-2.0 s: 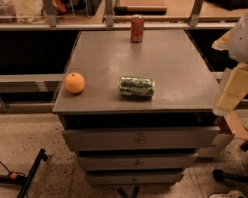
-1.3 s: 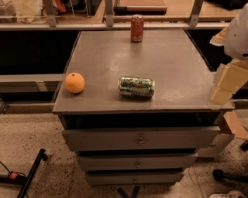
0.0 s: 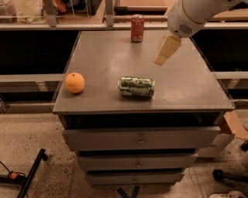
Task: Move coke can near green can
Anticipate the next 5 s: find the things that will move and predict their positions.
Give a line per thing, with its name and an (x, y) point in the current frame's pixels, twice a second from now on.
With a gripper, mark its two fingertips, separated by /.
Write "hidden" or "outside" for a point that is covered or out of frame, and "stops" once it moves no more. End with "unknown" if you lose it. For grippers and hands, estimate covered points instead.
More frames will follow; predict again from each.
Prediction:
robot gripper: (157, 64)/(165, 16) (158, 62)/(172, 19) (157, 59)/(177, 22) (158, 50)/(179, 18) (155, 49)/(178, 18) (148, 43)/(171, 15) (139, 37)/(164, 12) (137, 36)/(163, 12) (133, 32)/(160, 14) (133, 28)/(159, 13) (134, 26)/(158, 14)

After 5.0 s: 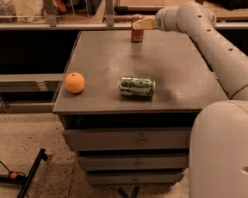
red coke can: (137, 29) (137, 29) (137, 29) (137, 29) (137, 29) (138, 28) (139, 27) (143, 27) (147, 33) (147, 43) (146, 41)
robot gripper: (134, 26)/(158, 14) (131, 27)/(154, 17) (125, 31)/(147, 22) (127, 31)/(146, 24) (129, 30)/(145, 25) (130, 29)/(145, 25) (132, 28)/(146, 24) (136, 29)/(151, 24) (140, 36)/(156, 28) (141, 45)/(157, 37) (139, 44)/(155, 35)

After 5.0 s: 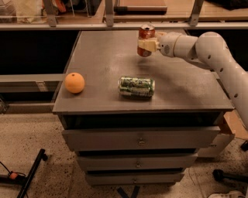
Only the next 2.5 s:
red coke can: (146, 41) (145, 41) (149, 48) (154, 58) (156, 62) (156, 63)
robot gripper: (139, 44)/(155, 35) (138, 44)/(155, 35) (142, 51)/(159, 41) (147, 60)/(164, 50) (149, 66)/(166, 55) (150, 68)/(167, 57)

